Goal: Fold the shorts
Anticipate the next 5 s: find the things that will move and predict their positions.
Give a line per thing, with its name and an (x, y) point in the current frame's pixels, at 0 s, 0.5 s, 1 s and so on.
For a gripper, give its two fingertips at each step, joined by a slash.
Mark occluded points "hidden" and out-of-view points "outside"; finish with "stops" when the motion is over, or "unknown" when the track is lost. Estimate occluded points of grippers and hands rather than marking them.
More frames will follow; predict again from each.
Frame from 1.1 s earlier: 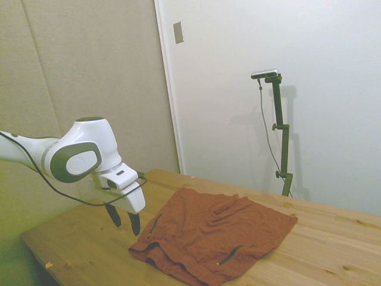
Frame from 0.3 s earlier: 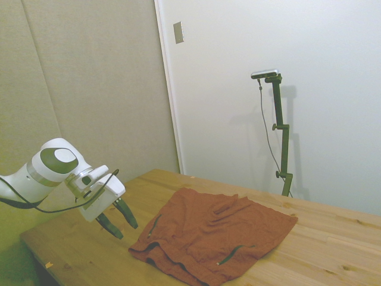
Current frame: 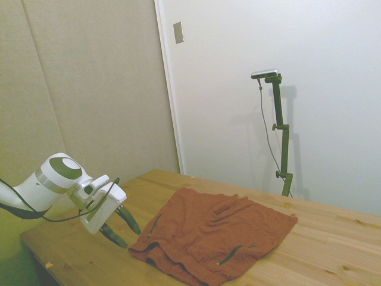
rust-orange shorts: (211, 232) (211, 232) (211, 232) (211, 232) (211, 232) (210, 232) (215, 234) (221, 236) (223, 238) stops
gripper: (138, 232)/(126, 244) (145, 238)/(132, 250) (148, 237)/(135, 249) (144, 241)/(136, 249) (141, 245)/(138, 248) (134, 234)/(134, 234) (153, 212)/(153, 212) (183, 240)/(183, 240) (201, 270)/(200, 269) (208, 264)/(198, 256) (183, 216)/(169, 220)

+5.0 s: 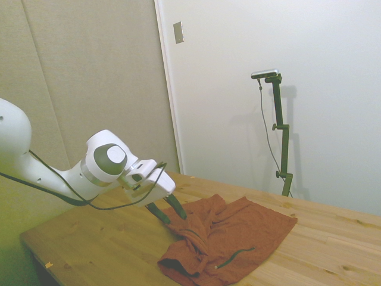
rust-orange shorts: (224, 239) (224, 239) (224, 239) (225, 239) (225, 239) (225, 239) (226, 238) (227, 238) (230, 240) (231, 241) (233, 242)
gripper: (183, 216)/(169, 220) (165, 211)/(152, 219) (173, 207)/(160, 214) (177, 207)/(164, 214) (176, 211)/(168, 215) (173, 213)/(172, 214) (181, 200)/(181, 200) (217, 190)/(217, 190) (242, 187)/(242, 187) (266, 188)/(266, 188) (283, 189)/(283, 189)

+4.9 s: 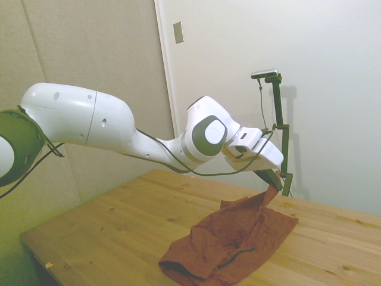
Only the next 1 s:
gripper: (279, 188)/(279, 188) (295, 193)/(291, 193) (250, 202)/(240, 199)

